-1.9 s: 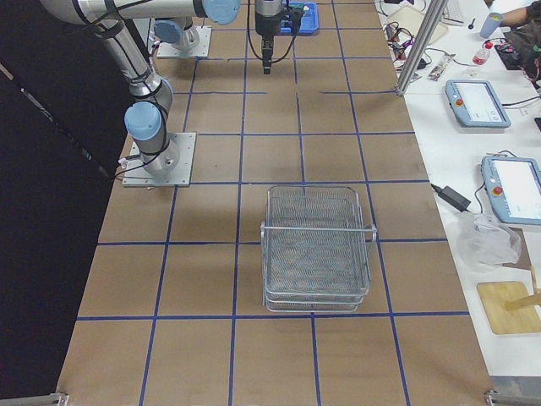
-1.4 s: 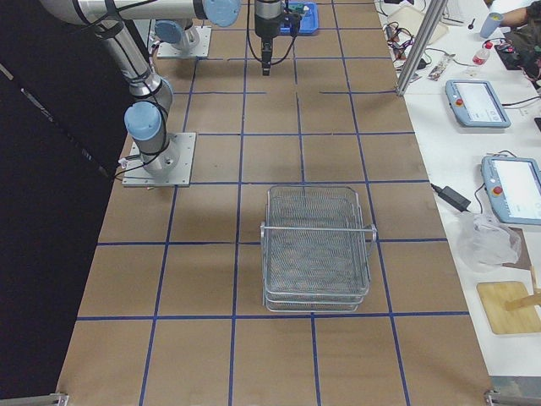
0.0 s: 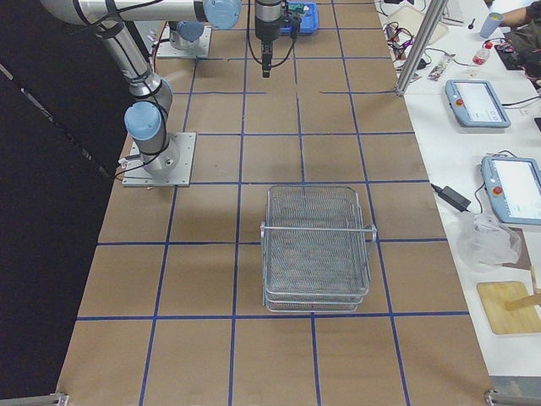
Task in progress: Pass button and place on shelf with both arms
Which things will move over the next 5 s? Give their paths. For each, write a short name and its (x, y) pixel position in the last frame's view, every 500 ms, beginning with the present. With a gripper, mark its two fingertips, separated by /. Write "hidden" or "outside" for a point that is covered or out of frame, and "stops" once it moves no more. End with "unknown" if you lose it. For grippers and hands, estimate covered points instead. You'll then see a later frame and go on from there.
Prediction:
robot's left gripper: (281, 9)/(280, 18) (277, 16)/(276, 25) (279, 19)/(278, 27) (279, 23)/(279, 26) (288, 22)/(286, 25) (297, 36)/(292, 38) (295, 50)/(288, 51) (293, 51)/(285, 52) (288, 52)/(280, 52) stops
robot's right gripper: (267, 62)/(266, 78) (267, 63)/(266, 79) (267, 66)/(266, 82) (267, 67)/(265, 84) (272, 66)/(275, 82) (273, 64)/(280, 80) (275, 63)/(289, 79) (274, 55)/(294, 68) (271, 47)/(293, 59) (273, 46)/(296, 55) (275, 42)/(298, 50)

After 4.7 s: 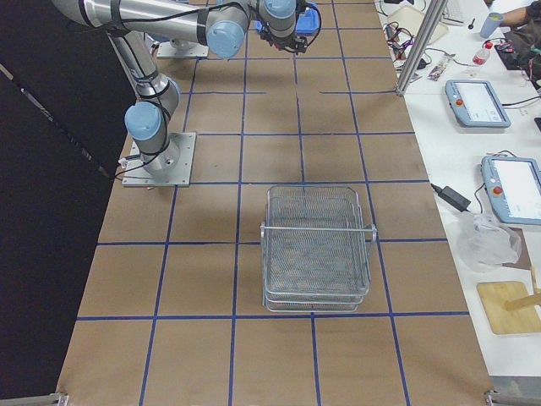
robot's left gripper: (287, 50)/(278, 51) (287, 49)/(279, 50) (287, 49)/(279, 50) (287, 48)/(279, 49) (288, 47)/(280, 48) (288, 46)/(280, 47) (288, 46)/(280, 47) (290, 44)/(279, 45) (298, 33)/(275, 37) (298, 21)/(276, 24) (291, 11)/(271, 14)
robot's right gripper: (273, 46)/(297, 54) (274, 41)/(298, 49) (274, 39)/(298, 48) (272, 36)/(295, 44) (271, 37)/(293, 45) (273, 37)/(291, 44) (277, 39)/(286, 43) (277, 39)/(286, 43) (279, 47)/(288, 50) (289, 76)/(298, 80) (295, 121)/(303, 126)

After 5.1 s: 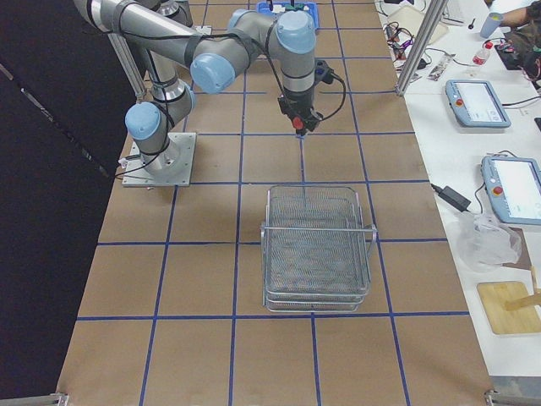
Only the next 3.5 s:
red push button: (298, 126) (303, 154) (307, 183) (310, 199) (313, 203) stops
robot's left gripper: (292, 9)/(272, 12) outside/(275, 4) outside outside outside outside stops
robot's right gripper: (297, 131)/(305, 137) (307, 177)/(315, 185) (304, 193)/(312, 201) (304, 195)/(312, 204) (300, 188)/(318, 209) (294, 159)/(313, 182) (290, 90)/(297, 112) (273, 54)/(270, 71)

